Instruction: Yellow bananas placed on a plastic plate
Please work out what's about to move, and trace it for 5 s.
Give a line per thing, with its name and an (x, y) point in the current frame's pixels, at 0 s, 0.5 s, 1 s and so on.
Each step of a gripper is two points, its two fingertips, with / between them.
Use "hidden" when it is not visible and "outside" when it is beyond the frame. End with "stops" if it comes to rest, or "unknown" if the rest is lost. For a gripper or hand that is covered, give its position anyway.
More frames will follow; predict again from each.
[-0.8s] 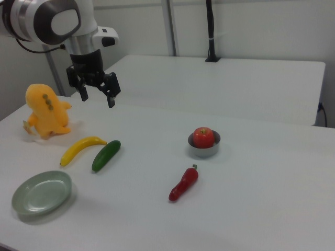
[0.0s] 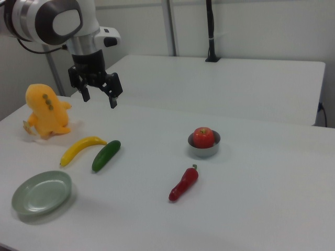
gripper: (114, 107)/(89, 101) (113, 110)/(89, 105) (105, 115)/(81, 111) (74, 110)/(53, 105) (57, 127)/(39, 122) (64, 137)/(47, 132) (76, 139)/(59, 135) (82, 142)/(65, 138) (83, 148)/(67, 145) (82, 147)/(70, 145) (79, 148)/(74, 147)

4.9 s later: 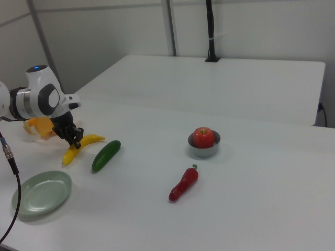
yellow banana: (80, 145) (77, 137) (69, 132) (56, 139) (42, 160) (41, 171) (40, 181) (39, 184) (38, 188) stops
gripper: (79, 148)/(74, 147) (79, 142)/(74, 141) (69, 128)/(63, 127) (55, 139)/(49, 139) (42, 160)/(36, 160) (36, 178)/(30, 177) (37, 183)/(31, 182) (36, 182)/(25, 182) (40, 171)/(21, 170) (57, 140)/(37, 137) (88, 109)/(66, 103)

